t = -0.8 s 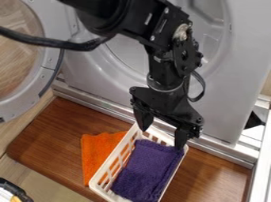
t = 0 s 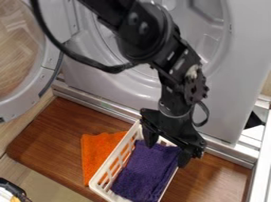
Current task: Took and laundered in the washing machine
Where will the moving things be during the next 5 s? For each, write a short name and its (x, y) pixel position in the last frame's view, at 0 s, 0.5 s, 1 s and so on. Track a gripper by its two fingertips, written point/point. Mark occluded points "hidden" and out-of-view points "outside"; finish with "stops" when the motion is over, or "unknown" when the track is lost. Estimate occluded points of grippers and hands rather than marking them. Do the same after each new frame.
purple cloth: (147, 171) (145, 171) (144, 171) (143, 171) (144, 161) (147, 107) (161, 73) (158, 67) (149, 67) (150, 69) (150, 70)
black robot gripper: (149, 147)/(181, 167) (154, 153)/(177, 167) (158, 159)/(173, 168) (162, 164)/(169, 168) (157, 142)/(165, 145) (155, 88)/(163, 91) (166, 55)/(173, 58) (171, 51)/(176, 53) (169, 59)/(174, 61) (161, 59)/(183, 71) (151, 56)/(179, 72)

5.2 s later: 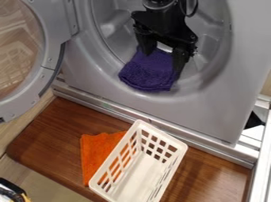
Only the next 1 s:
black robot gripper: (147, 55)/(177, 71) (134, 60)/(166, 78) (134, 60)/(166, 78)

